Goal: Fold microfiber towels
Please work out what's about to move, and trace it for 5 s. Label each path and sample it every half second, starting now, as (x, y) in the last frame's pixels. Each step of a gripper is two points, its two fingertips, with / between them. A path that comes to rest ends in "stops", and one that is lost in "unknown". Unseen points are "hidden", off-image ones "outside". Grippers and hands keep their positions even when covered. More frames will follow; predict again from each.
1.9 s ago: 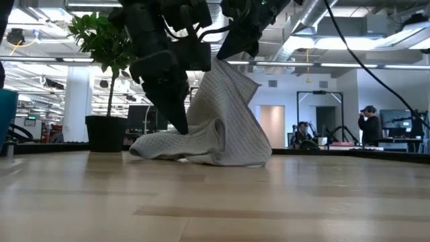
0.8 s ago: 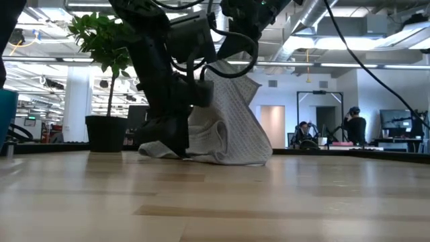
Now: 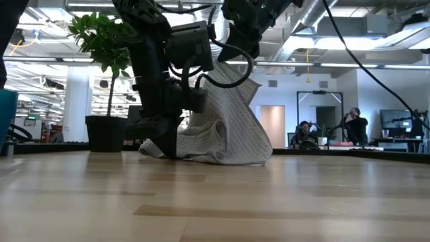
light gray waffle towel: (218, 126) (219, 126) (219, 126) (219, 126) (219, 127) (218, 130) (224, 126) (232, 117) (231, 113) (221, 112) (218, 110)
robot's left gripper: (174, 160)/(174, 160) (178, 152)/(176, 155) (182, 152)/(179, 157) (197, 143)/(195, 147) (197, 146)/(195, 151) (184, 148)/(184, 148) (184, 104)/(184, 104) (188, 50)/(188, 50) (194, 40)/(194, 40) (203, 36)/(203, 36) (207, 33)/(207, 33)
robot's right gripper: (219, 60)/(219, 60) (219, 60)/(219, 60) (219, 60)/(219, 60) (219, 60)/(219, 60) (219, 60)/(219, 60) (222, 64)/(222, 64) (264, 74)/(264, 74) (283, 68)/(283, 68) (278, 63)/(277, 66) (245, 16)/(241, 30) (213, 34)/(215, 46)

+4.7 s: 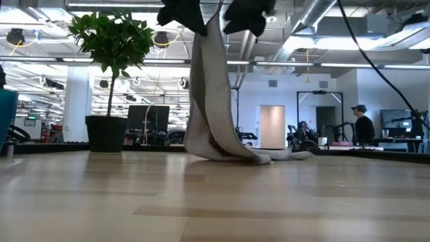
light gray waffle towel: (217, 112) (218, 110) (219, 108) (207, 100) (208, 92) (225, 87) (244, 81) (250, 88) (252, 97) (255, 102) (252, 107)
robot's left gripper: (204, 35)/(205, 35) (207, 32)/(207, 32) (210, 9)/(210, 9) outside (196, 7)/(196, 7) (181, 23)/(181, 23) (205, 29)/(205, 29) (211, 26)/(211, 26) (194, 43)/(194, 43) (172, 42)/(172, 42) (162, 58)/(162, 58)
robot's right gripper: (228, 19)/(227, 33) (211, 45)/(214, 55) (209, 60)/(212, 66) (208, 61)/(212, 66) (223, 56)/(223, 57) (264, 39)/(264, 39) (270, 35)/(270, 35) (282, 30)/(282, 30) (293, 55)/(293, 55) (303, 51)/(303, 52) (303, 59)/(303, 59)

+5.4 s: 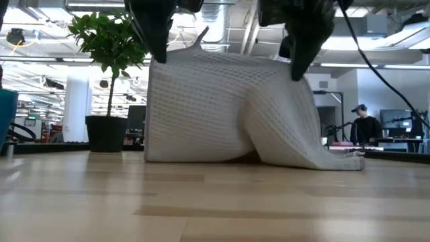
light gray waffle towel: (237, 112) (230, 121) (224, 130) (223, 135) (227, 144) (231, 153) stops
robot's left gripper: (155, 62)/(155, 62) (161, 75)/(161, 75) (163, 101)/(163, 101) (164, 108)/(164, 108) (161, 109)/(161, 109) (160, 109)/(166, 110) (164, 101)/(171, 100) stops
robot's right gripper: (298, 82)/(297, 82) (272, 93)/(272, 93) (257, 96)/(257, 96) (251, 113)/(251, 113) (247, 116)/(246, 115) (254, 112)/(255, 111) (276, 123)/(281, 126) (280, 137)/(284, 138) (279, 144)/(283, 145) (281, 152)/(283, 152) (278, 139)/(278, 139)

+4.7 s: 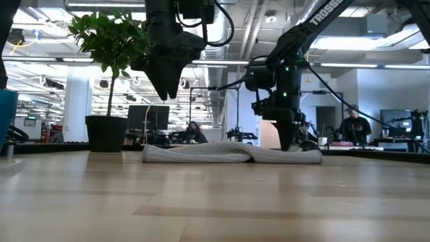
light gray waffle towel: (231, 153) (232, 153) (232, 153) (232, 153) (232, 153) (232, 153) (232, 153) (223, 151) (207, 146) (188, 138) (171, 136)
robot's left gripper: (164, 100)/(172, 98) (163, 100)/(170, 98) (161, 99)/(169, 97) (157, 77)/(164, 75) (154, 65)/(160, 63) (153, 65)/(159, 63) (153, 65)/(159, 63) (152, 65)/(157, 62) (151, 65)/(157, 62) (144, 43)/(152, 39) (141, 24)/(149, 17)
robot's right gripper: (283, 152)/(283, 152) (278, 140)/(279, 140) (292, 135)/(292, 137) (315, 141)/(303, 143) (305, 154)/(295, 152) (304, 159)/(297, 156) (302, 159)/(295, 158) (298, 164)/(295, 162) (229, 108)/(229, 108) (189, 88)/(189, 88) (164, 95)/(164, 95)

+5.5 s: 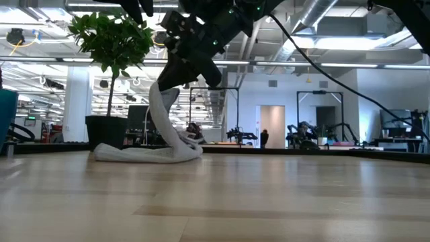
light gray waffle towel: (156, 137) (152, 143) (147, 148) stops
robot's right gripper: (158, 90)/(156, 87) (166, 95)/(161, 90) (196, 130)/(196, 129) (195, 149)/(194, 146) (176, 141)/(177, 138) (160, 126)/(163, 123) (188, 128)/(191, 128) (191, 143)/(193, 142) (174, 135)/(176, 136) (177, 138)/(180, 139) (175, 136)/(176, 137)

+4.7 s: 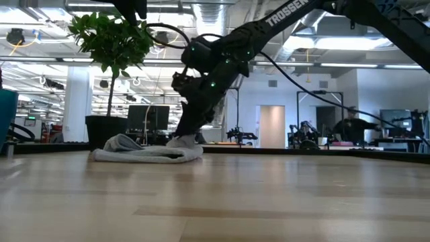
light gray waffle towel: (146, 151) (147, 149) (148, 144) (146, 142) (145, 147) stops
robot's left gripper: (134, 26)/(142, 20) (134, 26)/(142, 20) (134, 26)/(142, 20) (134, 26)/(142, 20) (134, 26)/(142, 20) (136, 26)/(143, 21) (134, 12)/(142, 6) (157, 36)/(161, 30) (181, 109)/(179, 107) (183, 132)/(180, 131) (179, 141)/(177, 140)
robot's right gripper: (176, 137)/(178, 138) (170, 134)/(171, 134) (149, 110)/(149, 110) (139, 97)/(143, 100) (138, 97)/(147, 105) (152, 87)/(159, 98) (199, 82)/(200, 93) (240, 30)/(237, 47) (264, 0)/(258, 19) (268, 8)/(261, 26) (266, 7)/(259, 25)

